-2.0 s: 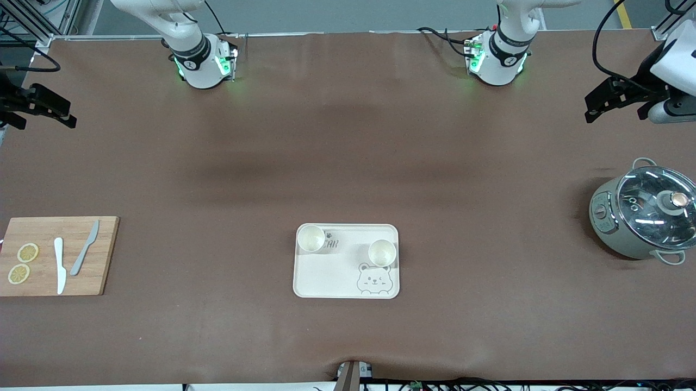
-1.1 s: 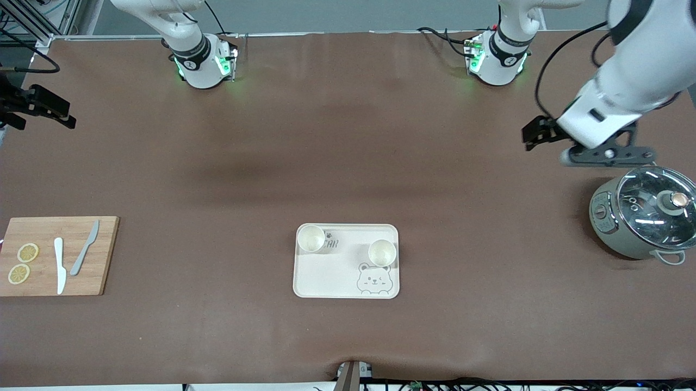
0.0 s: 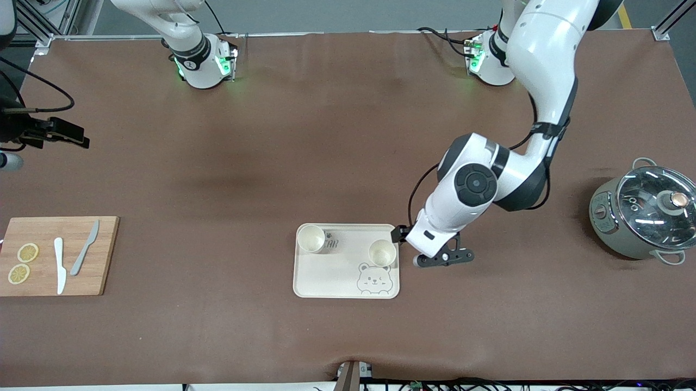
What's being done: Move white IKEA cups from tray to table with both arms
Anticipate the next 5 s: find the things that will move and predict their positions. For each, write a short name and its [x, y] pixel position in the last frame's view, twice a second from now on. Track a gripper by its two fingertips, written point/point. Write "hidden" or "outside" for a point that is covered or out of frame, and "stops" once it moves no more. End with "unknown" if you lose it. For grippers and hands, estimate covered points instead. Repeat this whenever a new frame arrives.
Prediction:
white cup: [382, 253] [382, 253] [383, 253] [391, 254] [413, 255] [441, 246] [472, 227] [501, 210] [500, 206] stops
robot's left gripper: [400, 241]/[433, 237] [385, 250]/[416, 247] [385, 252]/[407, 251] [394, 259]/[395, 259] [405, 266]/[406, 266] [480, 245]/[481, 245] [517, 219]/[518, 219] [510, 209]/[511, 209] [508, 206]/[509, 206] [505, 207]/[513, 205] [507, 209]/[536, 203]
robot's right gripper: [44, 144]/[87, 144] [56, 152]/[96, 152] [85, 171]/[122, 171] [120, 177]/[154, 180] [162, 190]/[195, 197] [203, 204]/[236, 210] [240, 219]/[272, 223] [265, 224]/[294, 230] [279, 228]/[308, 233] [285, 233]/[306, 236] [296, 235]/[300, 236]

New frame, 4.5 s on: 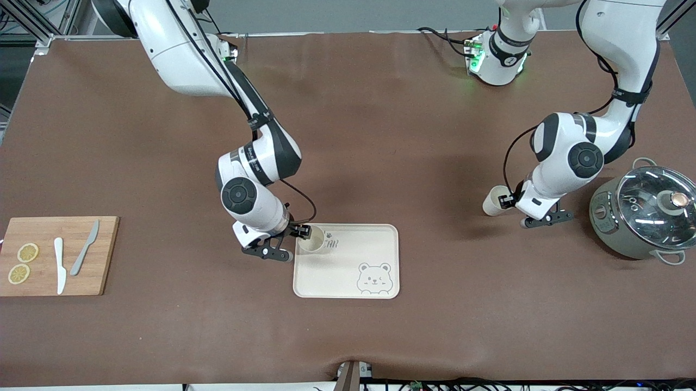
white cup: [311, 238] [310, 238] [310, 238] [291, 238] [244, 226] [196, 203] [167, 187] [160, 181] [164, 179] stops
robot's left gripper: [504, 207]/[514, 205] [509, 208]/[539, 202] [539, 203]/[574, 195] [560, 183]/[601, 178] [569, 163]/[614, 158] [572, 143]/[618, 138] [570, 133]/[615, 128] [568, 130]/[614, 126] [567, 134]/[612, 129] [573, 135]/[618, 131] [573, 136]/[618, 131]
robot's right gripper: [286, 233]/[305, 237] [297, 235]/[300, 236] [302, 238]/[303, 238] [285, 236]/[286, 236] [232, 225]/[233, 225] [179, 199]/[180, 199] [147, 187]/[148, 187] [146, 180]/[146, 180] [152, 180]/[153, 180] [146, 180]/[159, 179] [114, 177]/[143, 175]

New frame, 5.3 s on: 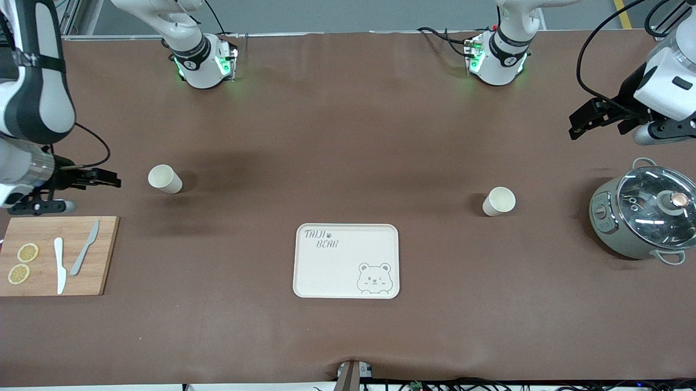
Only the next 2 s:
robot's right gripper: [88, 186]/[120, 183] [38, 184]/[78, 181] [17, 145]/[60, 145] [20, 125]/[63, 124] [22, 125]/[67, 125]

